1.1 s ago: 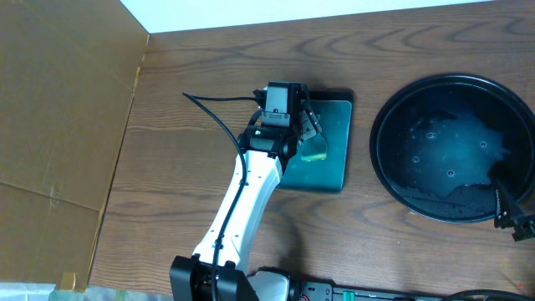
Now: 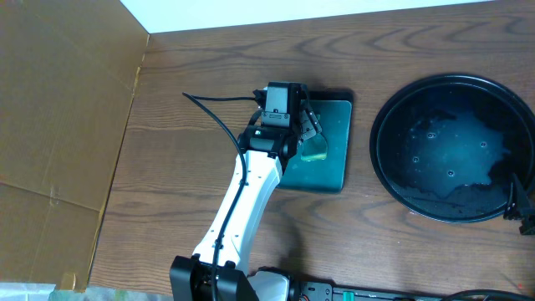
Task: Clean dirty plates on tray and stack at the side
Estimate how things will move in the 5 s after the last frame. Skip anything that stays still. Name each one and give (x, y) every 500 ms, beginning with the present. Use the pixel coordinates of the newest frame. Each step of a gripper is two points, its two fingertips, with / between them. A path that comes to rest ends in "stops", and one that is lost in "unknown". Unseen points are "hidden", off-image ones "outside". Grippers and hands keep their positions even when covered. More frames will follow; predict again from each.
left gripper: (294, 134)/(321, 135) (294, 134)/(321, 135) (290, 136)/(319, 139) (268, 152)/(303, 154) (247, 169)/(287, 170) (248, 170)/(287, 169) (254, 165)/(292, 165) (259, 166)/(297, 167) (255, 168)/(292, 166) stops

